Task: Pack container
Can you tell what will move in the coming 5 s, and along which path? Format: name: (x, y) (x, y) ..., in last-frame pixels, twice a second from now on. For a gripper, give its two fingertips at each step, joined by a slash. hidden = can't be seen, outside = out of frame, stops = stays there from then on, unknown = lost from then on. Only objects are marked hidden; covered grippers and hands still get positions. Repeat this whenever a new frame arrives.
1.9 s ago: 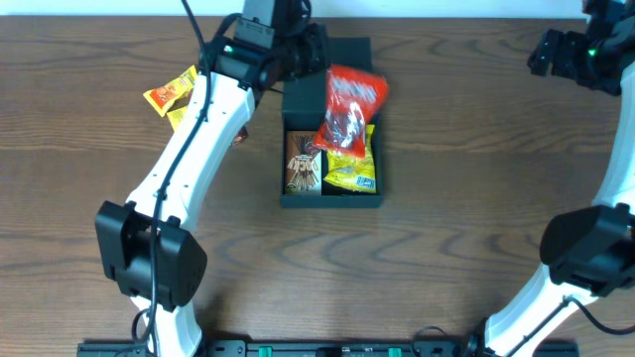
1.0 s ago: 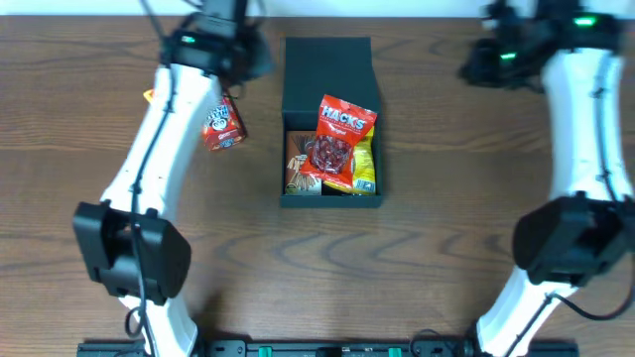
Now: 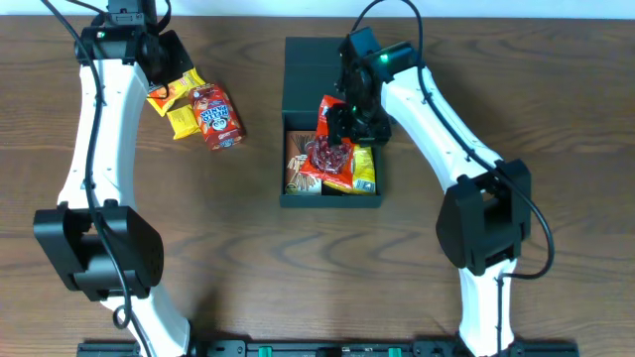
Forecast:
red Hacks candy bag: (335, 143) (343, 148) (350, 153) (357, 155) (364, 153) (367, 155) stops
brown Pocky box: (304, 163) (310, 165) (316, 168) (320, 170) stops
large yellow candy bag: (351, 160) (357, 161) (363, 162) stops
robot's left gripper: (170, 68)/(171, 68) (170, 65)/(171, 64) (170, 64)/(170, 64) (170, 64)/(170, 64) (170, 64)/(170, 64) (170, 64)/(170, 64) (170, 64)/(170, 64) (170, 64)/(170, 64) (169, 64)/(170, 64) (139, 65)/(140, 65) (160, 92)/(161, 92)
robot's right gripper: (330, 146)/(358, 146) (337, 155)/(350, 156) (353, 164)/(353, 164) (371, 161)/(371, 161) (376, 148)/(376, 148) (377, 161)/(377, 161) (381, 151)/(386, 150) (373, 152)/(373, 152) (373, 162)/(373, 162) (325, 165)/(334, 162) (357, 140)/(357, 140)

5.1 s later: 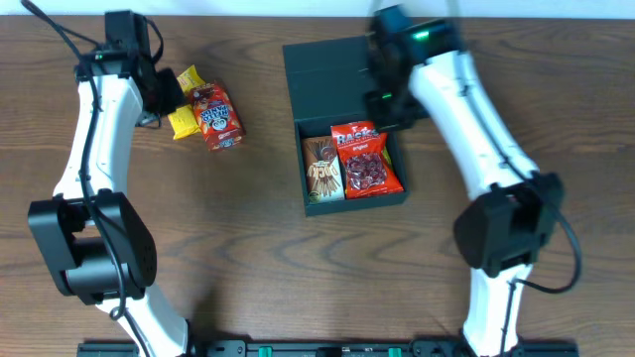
red Hacks candy bag: (365, 160) (365, 160) (355, 160) (349, 161) stops
red Hello Panda box: (216, 116) hidden (216, 116) (216, 116) (216, 116) (216, 116) (216, 116) (217, 116) (218, 116) (223, 97) (266, 97)
brown Pocky box: (322, 170) (322, 170) (312, 167) (306, 167) stops
large yellow candy bag: (368, 162) (368, 162) (359, 162) (353, 163) stops
robot's left gripper: (166, 106)/(167, 106) (254, 129)/(255, 129) (283, 134)/(284, 133) (283, 132)/(284, 132) (214, 88)/(216, 87) (197, 114)/(227, 93) (200, 127)/(233, 102) (205, 127)/(238, 103) (211, 124)/(235, 107) (212, 99)/(233, 88) (260, 101)/(281, 95)
robot's right gripper: (386, 130)/(386, 130) (419, 169)/(419, 169) (398, 185)/(398, 185) (387, 187)/(387, 187) (410, 144)/(411, 144) (418, 110)/(458, 112) (417, 109)/(459, 111) (416, 110)/(460, 111) (416, 110)/(460, 111) (417, 110)/(460, 111) (471, 100)/(514, 110)

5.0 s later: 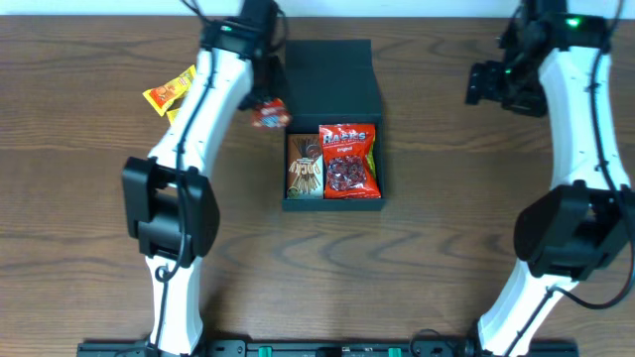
red Hello Panda box: (266, 97) (321, 148) (306, 162) stops
robot's left gripper: (260, 101)/(281, 95) (309, 147)/(330, 145) (295, 148)/(334, 145) (212, 100)/(247, 86) (116, 94)/(147, 70) (115, 94)/(146, 70) (115, 96)/(147, 73) (115, 97)/(147, 74) (118, 103)/(149, 80) (118, 100)/(149, 77) (118, 97)/(149, 74)
robot's right gripper: (471, 100)/(514, 110) (482, 98)/(527, 110) (481, 99)/(526, 111) (463, 104)/(463, 104) (347, 120)/(347, 120) (311, 162)/(311, 162) (306, 171)/(306, 171) (316, 155)/(316, 155) (364, 150)/(364, 150) (358, 156)/(358, 156) (364, 169)/(364, 169)

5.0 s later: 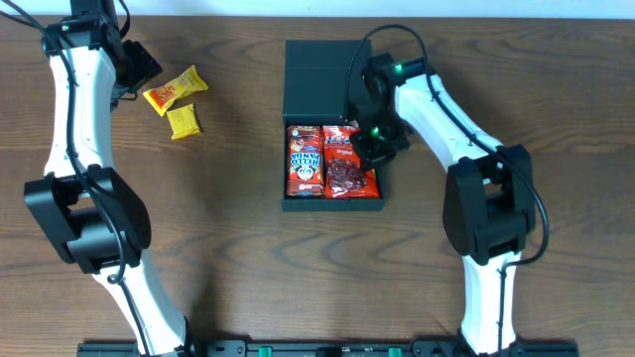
long yellow-orange snack packet: (176, 90) (176, 90) (176, 90) (176, 90) (176, 90) (176, 90) (176, 88) (208, 79) (285, 67) (362, 136) (361, 157)
robot's left gripper: (118, 97)/(149, 74) (135, 80)/(172, 59) (140, 56)/(184, 71) (141, 56)/(177, 84) (155, 76)/(186, 103) (161, 79)/(186, 101) (172, 88)/(175, 91) (181, 53)/(184, 55) (289, 71)/(292, 72) (362, 142)/(365, 142) (362, 160)/(366, 159)
robot's right gripper: (364, 169)/(364, 169) (363, 101)/(363, 101) (378, 102)/(383, 100) (380, 103)/(388, 100) (382, 103)/(390, 100) (382, 104)/(391, 100) (383, 104)/(390, 102) (424, 92)/(434, 91) (489, 80)/(500, 82) (493, 75)/(507, 78) (493, 74)/(508, 76)

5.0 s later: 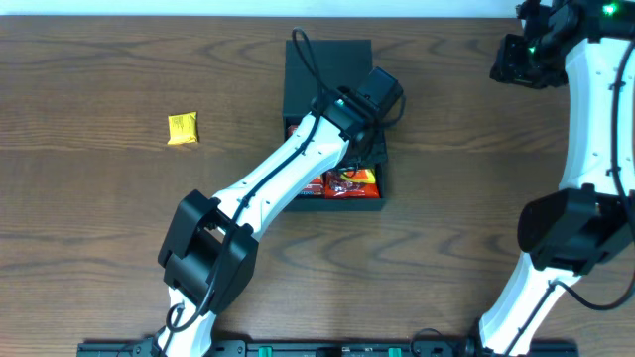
long yellow-orange snack packet: (361, 157) (369, 165) stops
robot's left gripper: (362, 160)/(366, 159) (341, 168)/(387, 161) (256, 106)/(302, 93) (172, 92)/(215, 68) (172, 84)/(215, 61) (171, 81)/(215, 58) (171, 80)/(215, 57) (171, 80)/(215, 57) (171, 80)/(215, 57) (171, 79)/(215, 58) (148, 93)/(198, 82)
robot's right gripper: (493, 74)/(508, 76) (494, 78)/(505, 81) (457, 94)/(457, 94) (384, 162)/(384, 162) (371, 174)/(371, 174) (366, 176)/(366, 176) (368, 152)/(368, 152) (386, 179)/(386, 179) (376, 196)/(376, 196) (377, 192)/(377, 192) (366, 145)/(371, 143)

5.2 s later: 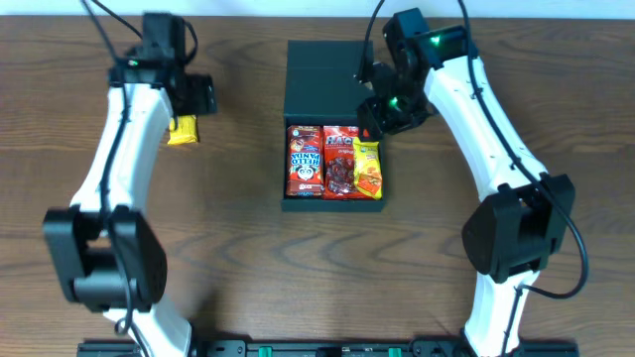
small square yellow packet: (183, 128) (183, 128) (183, 128) (183, 129) (185, 130) (187, 131) (247, 102) (315, 136) (338, 143) stops
robot's left gripper: (157, 108)/(204, 106) (169, 131)/(211, 136) (162, 128)/(203, 128) (171, 125)/(203, 125) (177, 127)/(198, 126) (181, 124)/(200, 123) (245, 90)/(265, 94) (311, 125)/(331, 128) (329, 134)/(354, 136) (318, 125)/(354, 125) (246, 82)/(246, 81)
robot's right gripper: (360, 138)/(387, 129) (373, 117)/(416, 105) (378, 109)/(421, 97) (377, 105)/(421, 94) (377, 105)/(421, 94) (397, 86)/(444, 78) (453, 69)/(503, 72) (462, 68)/(512, 73) (462, 69)/(512, 73) (463, 73)/(510, 77) (437, 77)/(437, 77)

